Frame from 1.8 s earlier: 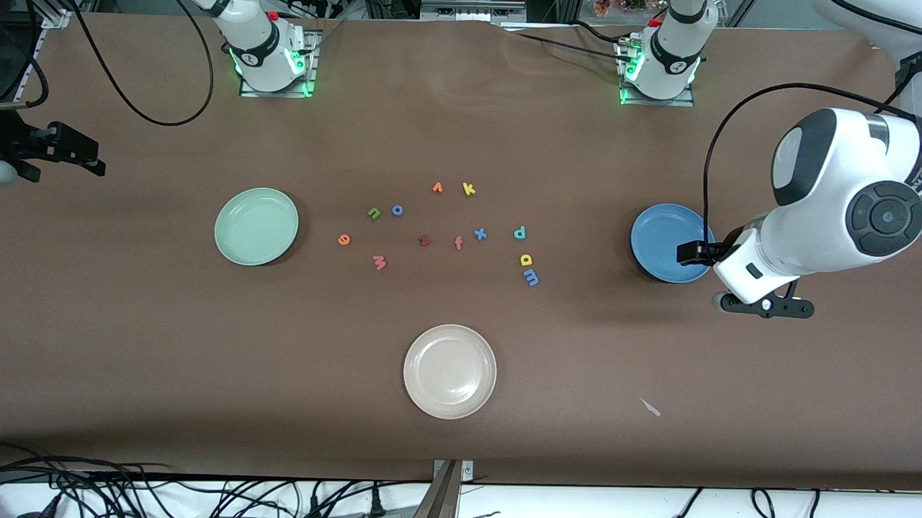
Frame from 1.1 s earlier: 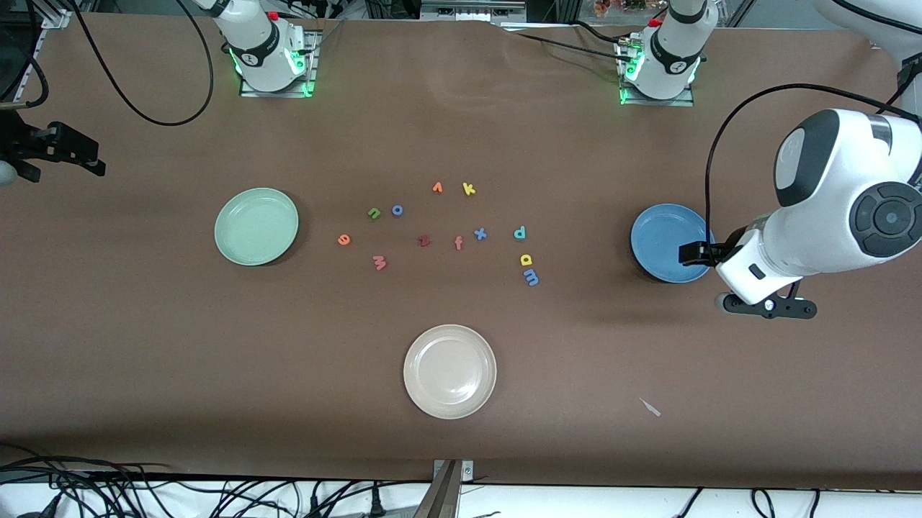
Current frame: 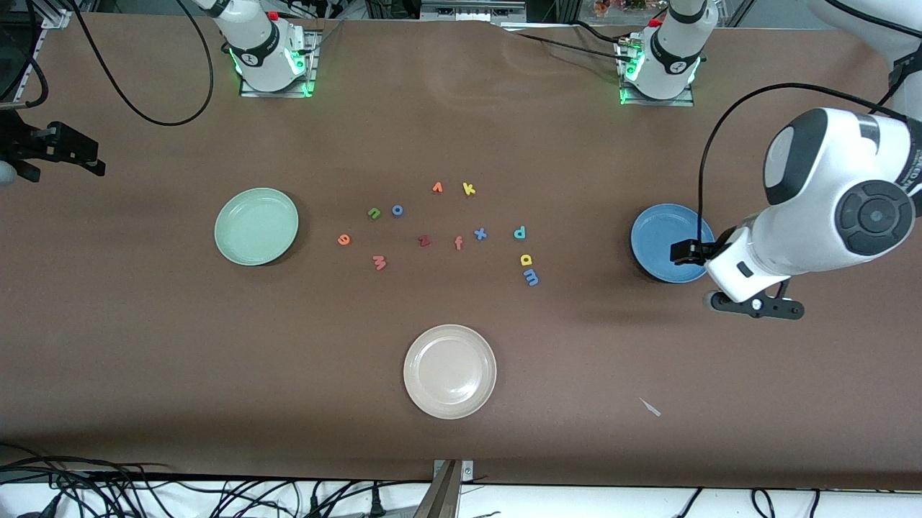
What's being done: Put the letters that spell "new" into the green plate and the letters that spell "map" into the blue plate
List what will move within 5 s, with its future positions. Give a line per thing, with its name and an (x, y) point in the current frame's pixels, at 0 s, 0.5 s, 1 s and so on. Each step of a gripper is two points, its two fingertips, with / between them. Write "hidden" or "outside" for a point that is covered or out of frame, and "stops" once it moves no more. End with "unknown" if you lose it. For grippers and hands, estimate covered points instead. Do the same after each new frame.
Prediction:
robot's left gripper: (679, 258)/(730, 264) (723, 243)/(781, 246) (708, 251)/(760, 254) (581, 257)/(626, 252) (532, 266)/(569, 254) (520, 265)/(552, 252) (512, 258)/(540, 248) (511, 260)/(535, 252) (516, 260)/(529, 256) (523, 253)/(534, 249) (602, 227)/(615, 226)
robot's right gripper: (42, 176)/(101, 171) (60, 180)/(116, 176) (119, 228)/(166, 227) (181, 240)/(223, 246) (262, 242)/(297, 255) (305, 240)/(333, 261) (330, 237)/(349, 264) (333, 238)/(347, 264) (336, 234)/(349, 258) (344, 238)/(351, 252) (342, 240)/(347, 249)

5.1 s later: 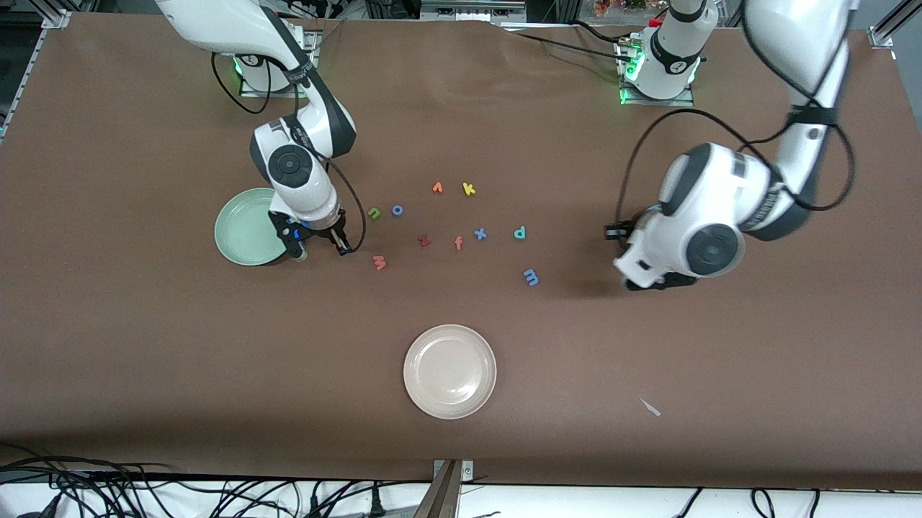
robot's left gripper: (619, 225)/(632, 223) (686, 227)/(698, 226) (679, 230)/(698, 230) (635, 231)/(677, 228) (553, 279)/(588, 262) (522, 284)/(553, 266) (519, 284)/(545, 269) (523, 281)/(537, 272) (533, 286)/(542, 280) (618, 249)/(630, 245) (670, 233)/(682, 232)
robot's right gripper: (339, 240)/(344, 248) (275, 242)/(283, 249) (254, 231)/(262, 238) (249, 227)/(270, 245) (279, 230)/(311, 249) (331, 213)/(360, 232) (362, 205)/(385, 223) (373, 214)/(381, 220) (335, 219)/(344, 224) (246, 221)/(257, 224) (233, 214)/(243, 217)

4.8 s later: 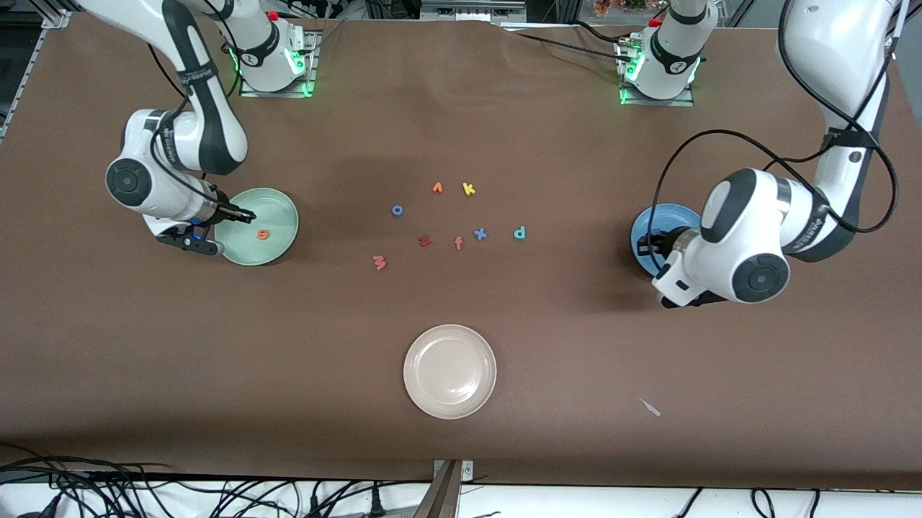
pink letter w: (379, 262) (379, 262) (379, 262) (379, 262) (379, 262) (379, 262) (364, 261) (325, 258) (277, 232) (265, 216) (265, 214)
robot's left gripper: (649, 236)/(661, 234) (672, 235)/(683, 234) (658, 235)/(676, 234) (618, 226)/(660, 223) (528, 240)/(563, 232) (501, 236)/(532, 230) (505, 239)/(535, 232) (509, 236)/(526, 232) (512, 235)/(523, 233) (536, 237)/(548, 234) (631, 224)/(644, 223)
robot's right gripper: (236, 215)/(246, 218) (226, 212)/(248, 218) (246, 225)/(282, 232) (298, 249)/(338, 246) (337, 259)/(374, 248) (366, 262)/(394, 252) (375, 262)/(386, 259) (322, 257)/(333, 255) (262, 220)/(273, 217) (256, 212)/(272, 209) (241, 226)/(278, 216)

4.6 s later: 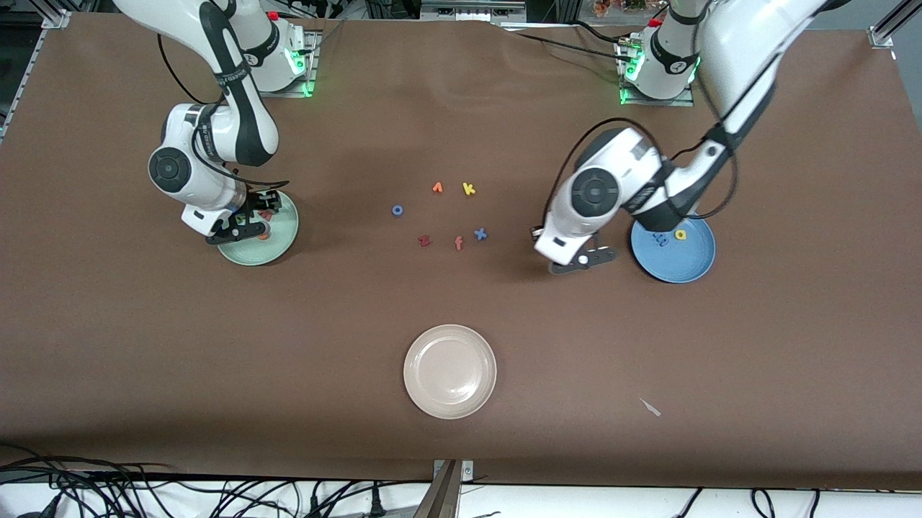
robot's left gripper: (550, 235)/(562, 232) (649, 228)/(662, 226) (648, 245)/(659, 244) (648, 249)/(668, 247) (693, 272)/(738, 263) (706, 284)/(754, 274) (706, 283)/(756, 276) (710, 280)/(762, 275) (725, 265)/(777, 264) (728, 258)/(778, 261) (733, 271)/(783, 272)
robot's right gripper: (253, 214)/(274, 209) (239, 229)/(277, 219) (181, 218)/(227, 203) (88, 189)/(145, 178) (43, 206)/(109, 198) (58, 205)/(119, 195) (76, 199)/(136, 187) (70, 194)/(129, 183) (56, 179)/(117, 172) stops

